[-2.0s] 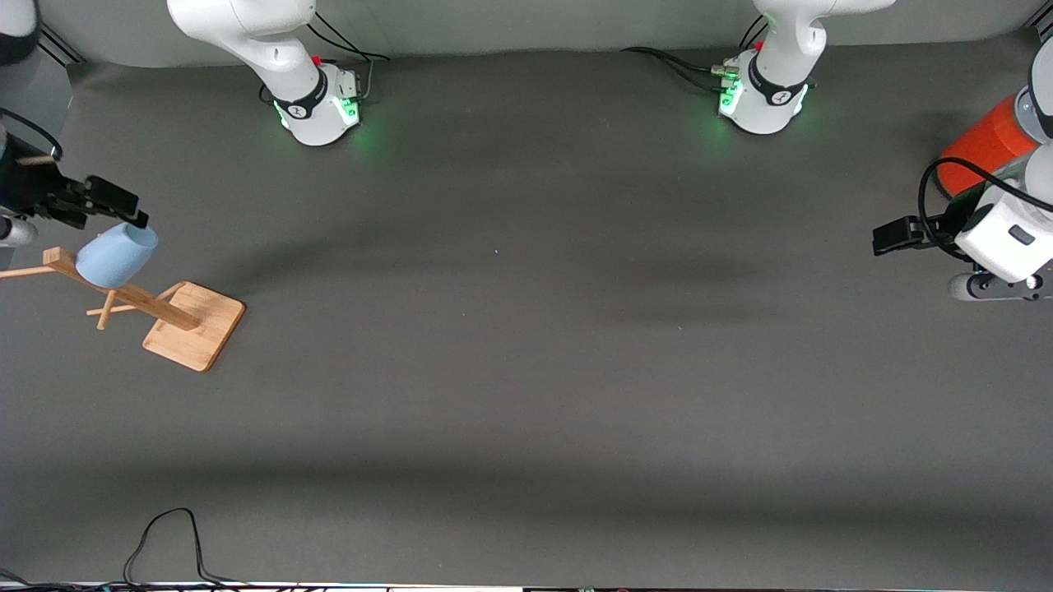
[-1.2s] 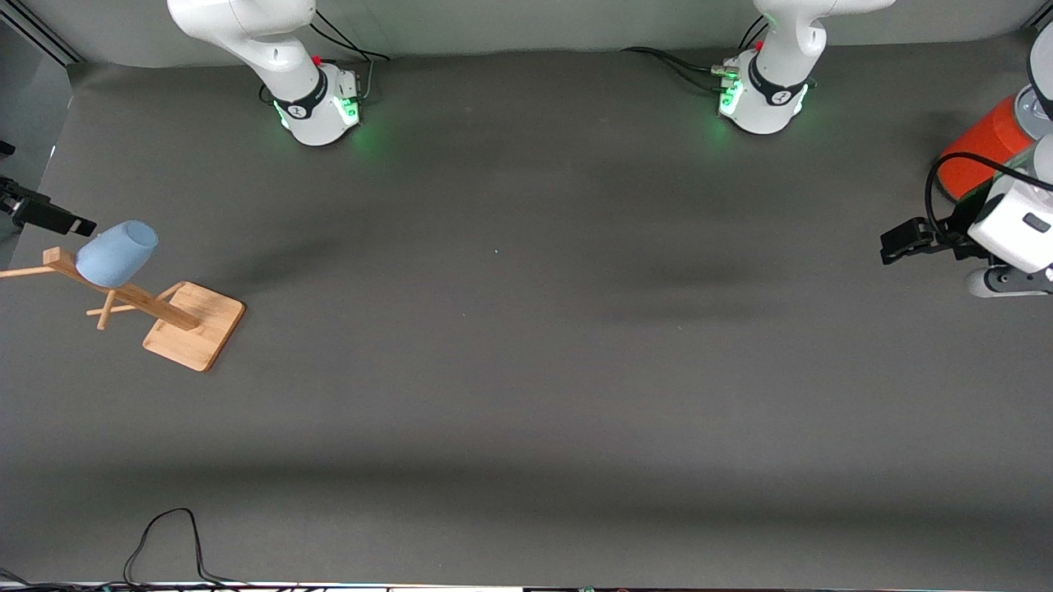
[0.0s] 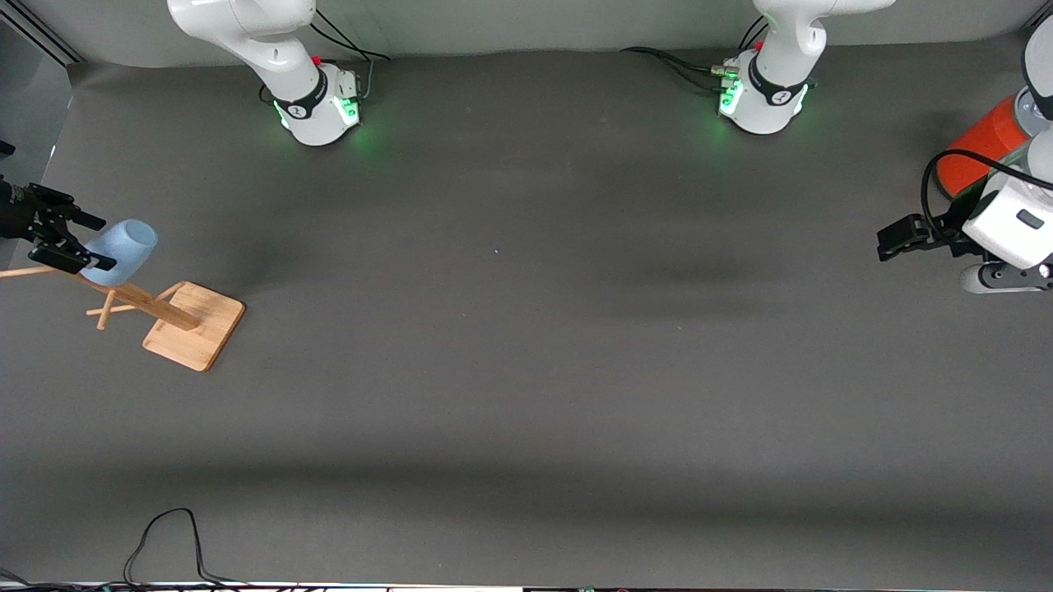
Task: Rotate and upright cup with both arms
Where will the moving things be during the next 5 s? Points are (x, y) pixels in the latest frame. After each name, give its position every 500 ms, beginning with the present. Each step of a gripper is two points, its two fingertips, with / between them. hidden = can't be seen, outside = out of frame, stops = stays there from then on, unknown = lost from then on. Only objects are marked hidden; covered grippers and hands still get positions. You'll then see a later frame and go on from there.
light blue cup: (118, 253) (120, 248) (121, 244) (138, 234) (208, 237) (333, 251) (425, 261) (502, 269) (533, 274) stops
robot's left gripper: (884, 255)/(951, 251) (882, 254)/(950, 251) (880, 254)/(948, 250) (879, 254)/(947, 250) (878, 253)/(946, 251) (877, 253)/(945, 250) (877, 253)/(945, 250) (877, 252)/(945, 250) (871, 250)/(939, 249) (857, 247)/(926, 247) (757, 241)/(821, 243)
robot's right gripper: (103, 227)/(113, 264) (110, 233)/(116, 265) (111, 230)/(118, 260) (114, 215)/(120, 248) (187, 217)/(195, 255) (320, 236)/(333, 274) (437, 238)/(451, 274) (503, 251)/(510, 284) (527, 254)/(534, 290) (506, 260)/(525, 299) (373, 278)/(408, 315)

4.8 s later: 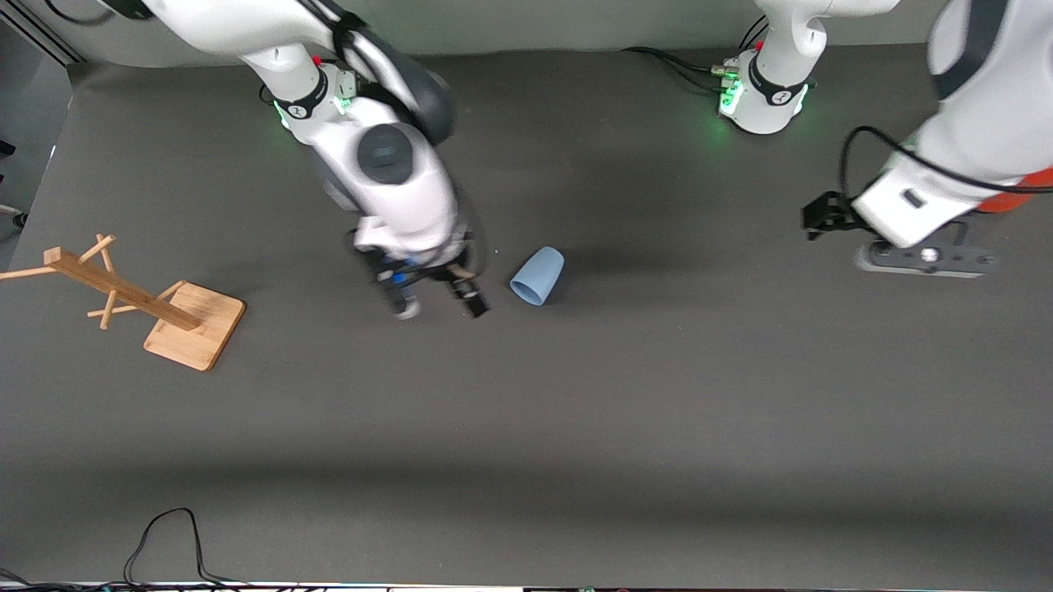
light blue cup: (536, 276) hidden hidden hidden hidden hidden hidden hidden (503, 295) (498, 291) (497, 283)
robot's left gripper: (815, 235)/(883, 239) (658, 266)/(716, 260) (552, 313)/(593, 288) (529, 311)/(567, 287) (526, 284)/(561, 269) (536, 273)/(547, 269) (539, 270)/(543, 269) (541, 288)/(544, 287) (510, 297)/(514, 296) (516, 294)/(520, 293) (514, 282)/(518, 281)
robot's right gripper: (450, 270)/(477, 309) (287, 279)/(331, 308) (168, 276)/(220, 291) (118, 266)/(171, 275) (114, 267)/(167, 273) (116, 268)/(170, 273) (117, 268)/(170, 273) (116, 268)/(171, 271) (134, 267)/(190, 267) (131, 269)/(188, 269) (121, 263)/(178, 263)

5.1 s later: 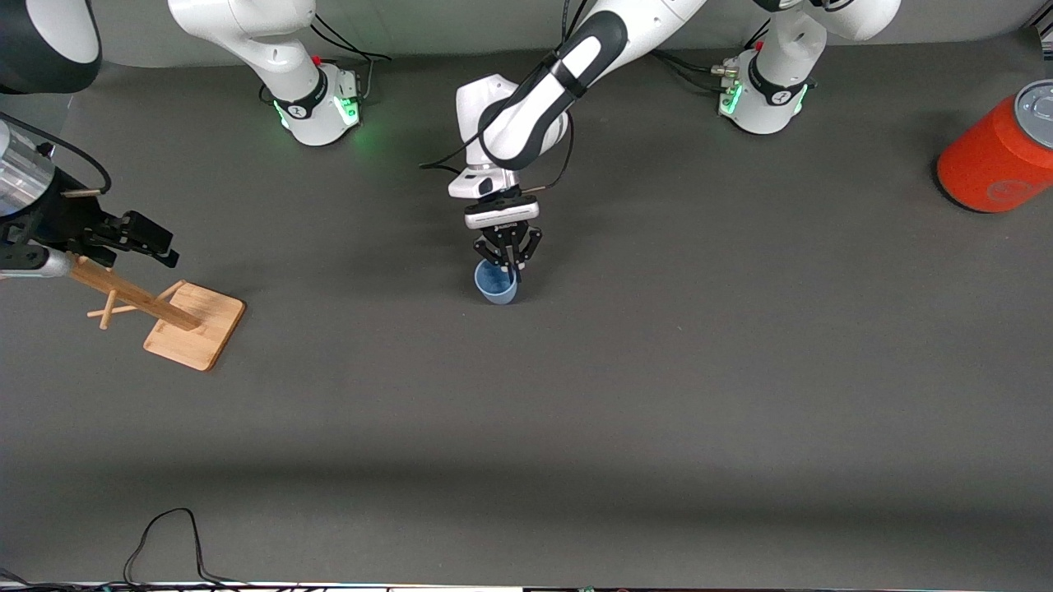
robot's left gripper: (513, 282)/(517, 281) (492, 280)/(521, 275) (514, 284)/(568, 276) (653, 296)/(718, 297) (808, 276)/(879, 282) (885, 263)/(956, 264) (889, 261)/(958, 261) (888, 261)/(957, 261) (896, 247)/(967, 247) stops
robot's right gripper: (115, 261)/(172, 262) (109, 259)/(166, 261) (115, 254)/(172, 255) (118, 249)/(175, 250) (121, 253)/(178, 253) (120, 252)/(177, 252) (154, 253)/(210, 256) (324, 246)/(377, 261) (445, 230)/(489, 257) (439, 250)/(486, 272) (294, 285)/(351, 300)

